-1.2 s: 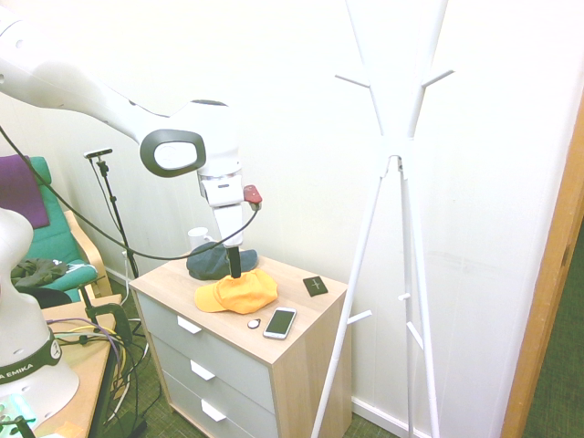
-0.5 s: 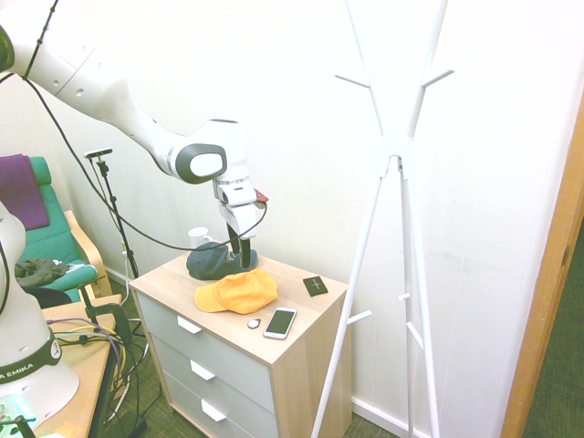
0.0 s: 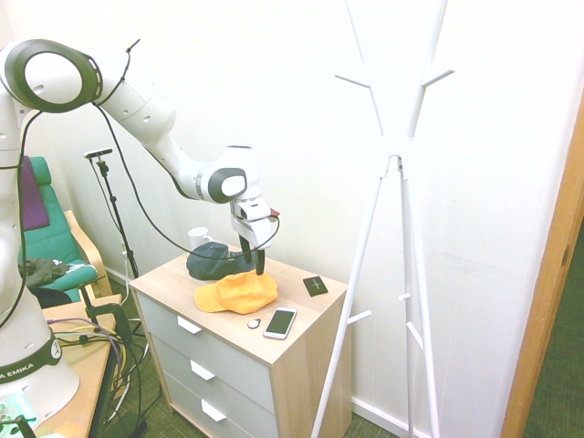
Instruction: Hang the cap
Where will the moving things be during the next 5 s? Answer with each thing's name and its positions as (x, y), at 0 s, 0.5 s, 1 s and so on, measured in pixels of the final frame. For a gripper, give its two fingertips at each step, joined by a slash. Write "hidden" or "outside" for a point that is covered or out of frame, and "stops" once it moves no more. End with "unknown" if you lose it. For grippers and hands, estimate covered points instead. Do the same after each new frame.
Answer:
yellow baseball cap: (237, 292) (237, 292) (237, 292) (238, 293) (239, 295) (240, 296) (249, 288) (265, 269) (281, 235) (298, 193) (298, 121)
gripper: (260, 268)/(248, 259) (267, 270)/(255, 261) (262, 272)/(250, 263) (264, 276)/(252, 267) (262, 278)/(254, 272) (260, 277)/(258, 275) (262, 271)/(262, 271) (266, 239)/(266, 239) (283, 208)/(283, 208) (290, 149)/(290, 149) (284, 71)/(284, 71)

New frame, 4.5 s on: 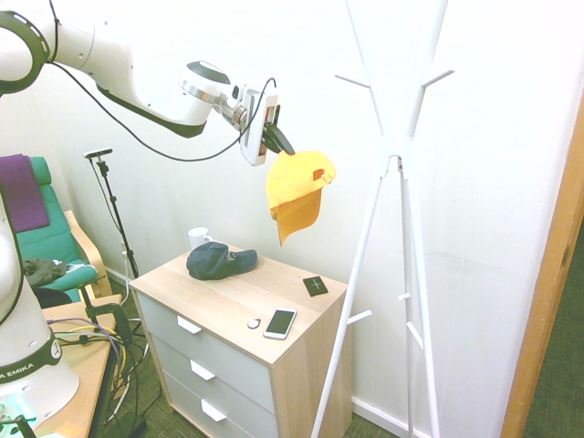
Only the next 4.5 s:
yellow baseball cap: (298, 193) (298, 121) (305, 86) (323, 103) (327, 111) (328, 117) (332, 126) (336, 141) (342, 147) (344, 149)
gripper: (290, 149)/(290, 149) (284, 71)/(284, 71) (289, 25)/(289, 25) (317, 50)/(317, 50) (317, 68)/(317, 68) (319, 56)/(318, 72) (318, 48)/(316, 84) (317, 46)/(314, 88) (315, 62)/(309, 99) (303, 83)/(288, 100)

